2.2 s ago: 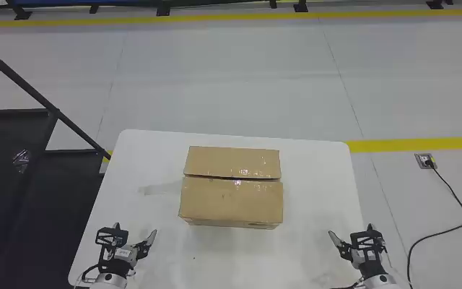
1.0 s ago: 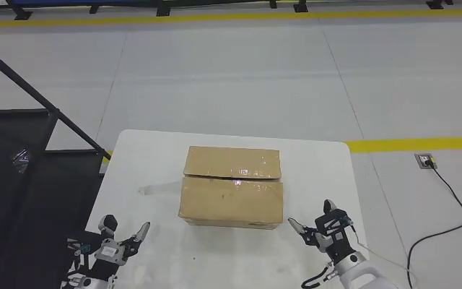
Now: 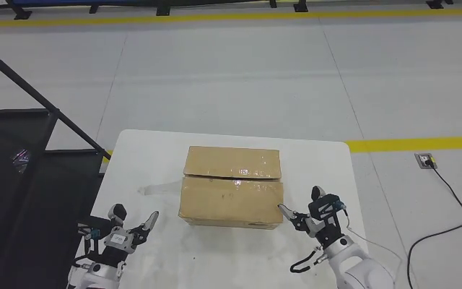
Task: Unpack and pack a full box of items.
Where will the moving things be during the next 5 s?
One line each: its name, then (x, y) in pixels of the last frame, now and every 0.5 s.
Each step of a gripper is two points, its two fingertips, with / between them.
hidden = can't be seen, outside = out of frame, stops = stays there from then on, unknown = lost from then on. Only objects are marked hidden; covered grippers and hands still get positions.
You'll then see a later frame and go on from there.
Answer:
robot's left gripper: (116, 205)/(159, 213) (122, 202)/(164, 210) (133, 192)/(166, 198) (129, 193)/(161, 197) (143, 191)/(174, 205) (158, 213)/(188, 241) stops
robot's right gripper: (277, 208)/(316, 188) (276, 206)/(314, 188) (282, 192)/(296, 180) (286, 196)/(279, 181) (279, 256)/(271, 220) (269, 250)/(265, 215) (281, 210)/(270, 189) (258, 179)/(262, 190) (260, 142)/(264, 156) (255, 114)/(270, 130) (251, 110)/(260, 126)

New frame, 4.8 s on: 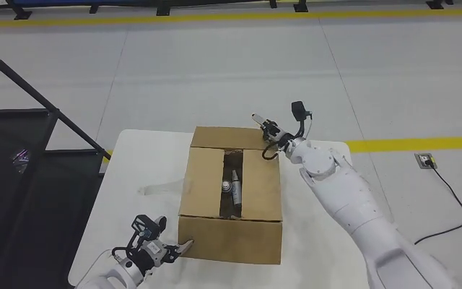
robot's left gripper: (162, 217)/(194, 243) (134, 203)/(168, 220) (124, 206)/(157, 219) (135, 209)/(169, 228) (150, 196)/(189, 215) (137, 188)/(179, 197) (137, 188)/(179, 197) (132, 186)/(174, 193) (117, 195)/(158, 191) (116, 200)/(158, 196) (112, 195)/(157, 191)
robot's right gripper: (253, 115)/(268, 133) (228, 144)/(237, 153) (214, 160)/(230, 174) (208, 150)/(217, 167) (178, 151)/(191, 161) (173, 166)/(186, 166) (200, 165)/(210, 162) (211, 162)/(220, 161) (222, 163)/(227, 161) (227, 168)/(230, 163) (230, 168)/(232, 162)

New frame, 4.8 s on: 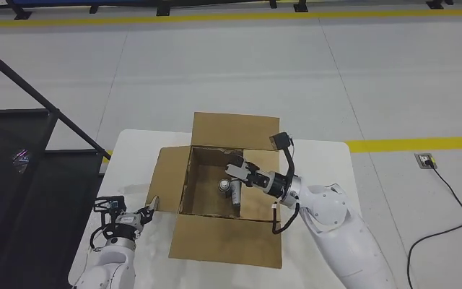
robot's left gripper: (117, 200)/(160, 197) (97, 176)/(148, 176) (186, 174)/(229, 193) (199, 182)/(238, 198) (229, 196)/(259, 203) (241, 191)/(270, 197) (267, 181)/(300, 193) (297, 185)/(334, 197) (304, 182)/(342, 194) (248, 162)/(282, 174) (155, 180)/(171, 184)
robot's right gripper: (228, 169)/(230, 163) (239, 178)/(244, 163) (275, 208)/(280, 184) (277, 199)/(287, 178) (300, 194)/(312, 179) (310, 202)/(320, 187) (340, 203)/(345, 188) (365, 200)/(368, 190) (379, 202)/(379, 192) (325, 178)/(352, 162) (247, 170)/(284, 150)

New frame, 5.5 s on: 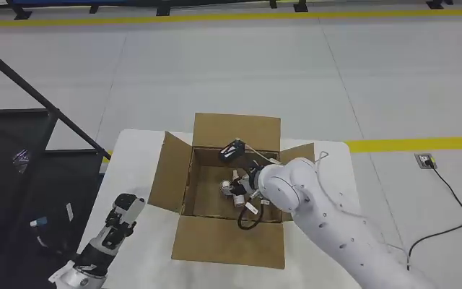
small metal can: (226, 188) (226, 188) (226, 188) hidden hidden (322, 190) (334, 195) (339, 198) (338, 198) hidden hidden
robot's left gripper: (132, 196)/(142, 201) (110, 190)/(110, 179) stops
robot's right gripper: (221, 193)/(254, 167) (212, 205)/(241, 176) (216, 196)/(233, 181) (212, 185)/(220, 176) (246, 182)/(258, 174) (319, 190)/(335, 189) (333, 191)/(347, 192) (333, 196)/(345, 197) (324, 192)/(361, 197) (311, 160)/(366, 156) (219, 185)/(252, 157)

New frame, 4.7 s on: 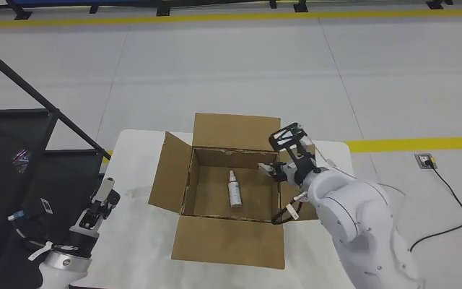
white spray bottle: (235, 189) (235, 189) (235, 189) (235, 189) (236, 190) (238, 190) (331, 206) (361, 229) (353, 222) (345, 216) (344, 215)
robot's right gripper: (257, 167)/(301, 145) (214, 192)/(245, 168) (219, 198)/(251, 181) (230, 196)/(242, 190) (219, 186)/(229, 181) (228, 187)/(240, 181) (325, 192)/(342, 194) (356, 227)/(369, 233) (341, 216)/(352, 220) (334, 209)/(360, 220) (346, 187)/(390, 201)

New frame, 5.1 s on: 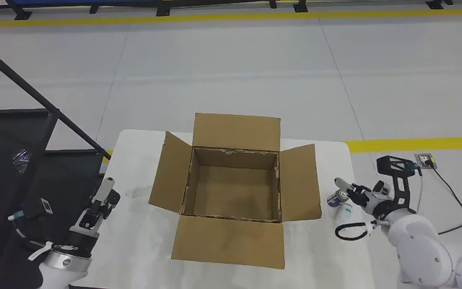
brown cardboard box: (232, 187) (232, 187) (226, 187) stops
robot's right gripper: (334, 180)/(379, 189) (285, 172)/(320, 169) (270, 176)/(305, 169) (294, 186)/(338, 181) (298, 190)/(345, 186) (344, 186)/(393, 203) (337, 213)/(385, 224) (328, 212)/(370, 229) (331, 214)/(359, 226) (334, 214)/(358, 224) (347, 213)/(357, 218)

